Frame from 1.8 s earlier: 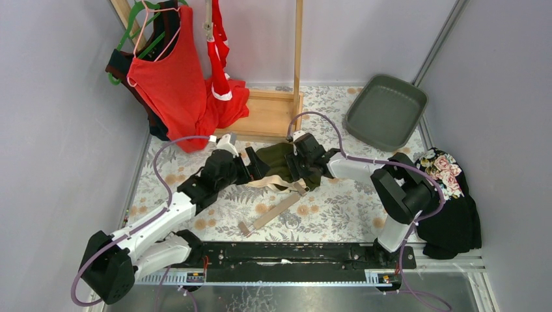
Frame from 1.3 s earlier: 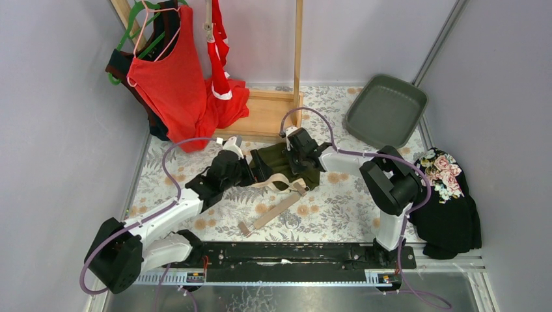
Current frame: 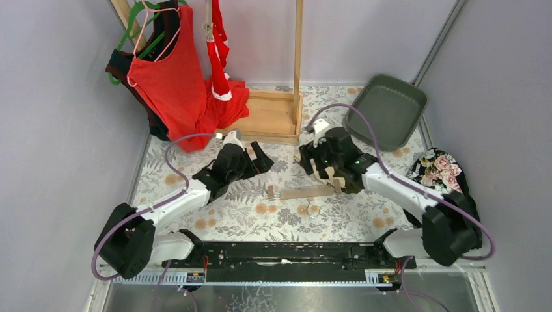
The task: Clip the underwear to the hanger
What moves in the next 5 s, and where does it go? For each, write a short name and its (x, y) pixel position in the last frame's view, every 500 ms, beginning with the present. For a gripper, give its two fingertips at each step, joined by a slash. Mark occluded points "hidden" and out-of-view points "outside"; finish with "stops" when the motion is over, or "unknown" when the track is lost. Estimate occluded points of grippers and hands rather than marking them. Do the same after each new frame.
olive green underwear with beige waistband: (340, 167) (336, 161) (335, 160) (332, 167) (327, 178) stops
wooden clip hanger: (304, 195) (304, 195) (304, 195) (296, 195) (282, 195) (282, 195) (282, 195) (282, 195) (284, 193) (287, 189) (289, 186)
robot's left gripper: (253, 169)/(272, 162) (245, 158)/(263, 148) (245, 159)/(262, 149) (240, 156)/(258, 145) (236, 162)/(253, 151) (222, 157)/(237, 143) (223, 159)/(237, 144) (224, 163)/(237, 148) (231, 166)/(243, 151) (246, 164)/(256, 150) (256, 161)/(262, 149)
robot's right gripper: (300, 164)/(316, 154) (288, 196)/(299, 177) (290, 205)/(298, 186) (284, 190)/(284, 189) (270, 178)/(270, 178) (269, 180)/(280, 172) (267, 197)/(276, 185) (269, 189)/(272, 185) (274, 184)/(277, 180) (276, 174)/(280, 170) (276, 173)/(281, 169)

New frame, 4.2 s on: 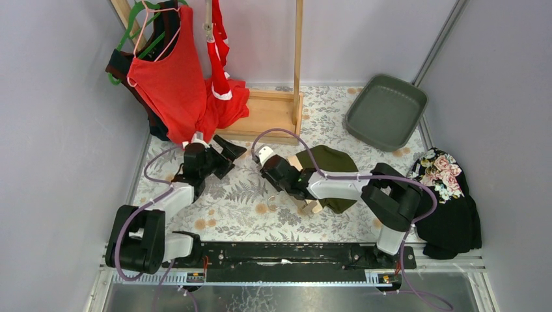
olive green underwear with beige waistband: (327, 178) (327, 178) (327, 178) (327, 178) (327, 178) (326, 178) (324, 187) (323, 189) (319, 192) (315, 195) (312, 198)
wooden clip hanger: (285, 191) (289, 186) (289, 185) (289, 185) (289, 185) (290, 186) (288, 189) (283, 188) (278, 188) (273, 189) (271, 190)
robot's left gripper: (236, 164)/(246, 149) (252, 159)/(261, 146) (260, 159)/(263, 149) (262, 155)/(264, 147) (265, 153)/(266, 149) (267, 150)/(267, 150) (274, 153)/(274, 152) (273, 152)/(273, 151) (272, 152)/(273, 152) stops
robot's right gripper: (274, 178)/(278, 174) (277, 173)/(281, 169) (275, 172)/(280, 168) (275, 172)/(279, 168) (275, 171)/(279, 168) (271, 172)/(284, 162) (300, 142)/(318, 136) (295, 157)/(310, 149) (291, 166)/(302, 156) (287, 162)/(296, 151) (288, 166)/(295, 157)

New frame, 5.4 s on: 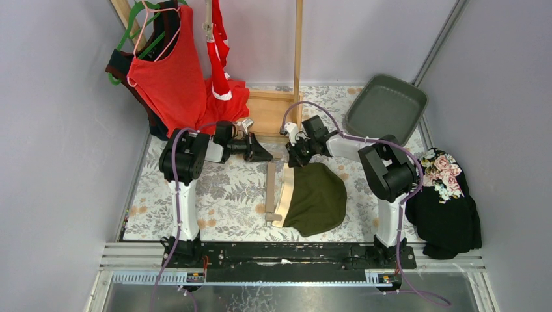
robot's right gripper: (290, 165)/(290, 165) (289, 164)/(289, 164) (290, 161)/(290, 161) (291, 159)/(291, 159) (292, 159)/(292, 159) stops

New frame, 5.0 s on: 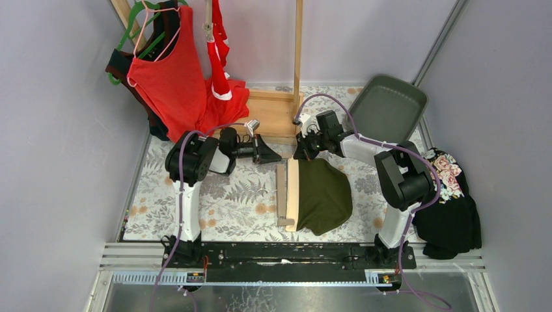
olive green underwear with beige waistband: (318, 196) (318, 196) (319, 196) (320, 195) (321, 195) (321, 195) (321, 196) (325, 191) (327, 184) (330, 182) (330, 179)
wooden clip hanger: (281, 192) (282, 193) (282, 194) (284, 194) (285, 193) (285, 193) (285, 193) (291, 190) (295, 184) (296, 180) (299, 174)
robot's left gripper: (281, 156)/(281, 156) (282, 157)/(282, 156) (282, 158)/(282, 158) (283, 157)/(283, 157) (284, 157)/(284, 156) (284, 159)/(284, 159) (285, 161)/(286, 160) (286, 161)/(287, 160) (285, 167)/(288, 164) (275, 164)/(280, 159) (284, 176)/(291, 172)
robot's right gripper: (295, 156)/(295, 156) (295, 156)/(295, 156) (296, 155)/(296, 155) (296, 155)/(296, 155) (296, 154)/(296, 154) (296, 154)/(296, 154) (297, 155)/(297, 155) (298, 154)/(298, 154) (297, 144)/(297, 144) (303, 146)/(303, 146) (313, 137)/(313, 137)

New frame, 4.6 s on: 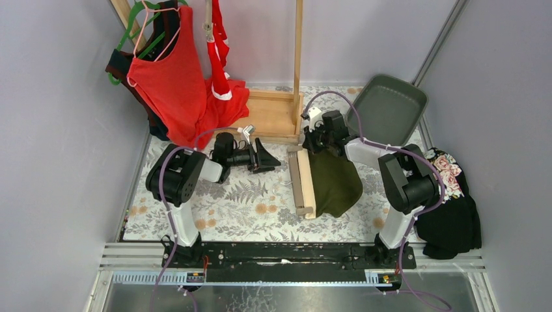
olive green underwear with beige waistband: (330, 182) (330, 178) (328, 175) (329, 174) (330, 172) (331, 170) (329, 176) (327, 184) stops
wooden clip hanger: (297, 180) (299, 172) (300, 166) (303, 164) (305, 161) (308, 158) (308, 165) (307, 173) stops
robot's left gripper: (276, 167)/(281, 162) (284, 176)/(291, 172) (286, 176)/(294, 172) (296, 185)/(304, 181) (302, 186)/(303, 185) (301, 183)/(301, 183) (297, 182)/(298, 182) (295, 185)/(295, 186) (294, 189)/(294, 189) (294, 190)/(295, 190) (295, 184)/(297, 185)
robot's right gripper: (304, 145)/(304, 145) (315, 138)/(315, 138) (319, 131)/(319, 131) (321, 131)/(321, 131) (326, 127)/(326, 127) (329, 126)/(332, 126) (325, 131)/(340, 126) (296, 157)/(304, 147) (291, 161)/(296, 152) (292, 153)/(292, 153) (294, 148)/(294, 148)

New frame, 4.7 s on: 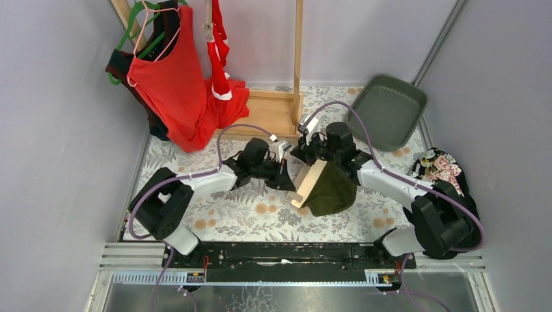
olive green underwear with beige waistband: (328, 186) (325, 188) (323, 189) (321, 190) (315, 193) (308, 187) (306, 180) (303, 154) (292, 138) (295, 140) (300, 140)
wooden clip hanger: (307, 173) (308, 170) (308, 166) (309, 162) (309, 164) (305, 159) (305, 150) (303, 126) (299, 109) (301, 108) (304, 107)
robot's left gripper: (295, 188)/(296, 188) (295, 179)/(297, 179) (300, 171)/(302, 171) (302, 163)/(307, 163) (295, 154)/(303, 155) (284, 142)/(297, 143) (273, 140)/(293, 142) (273, 135)/(293, 140) (282, 132)/(300, 139) (301, 143)/(317, 154) (282, 139)/(302, 148)
robot's right gripper: (291, 152)/(291, 152) (297, 143)/(297, 143) (296, 141)/(296, 141) (293, 133)/(293, 133) (295, 134)/(295, 134) (301, 137)/(301, 137) (299, 130)/(299, 130) (301, 113)/(301, 113) (298, 86)/(298, 86) (296, 89)/(296, 89) (300, 90)/(300, 90)

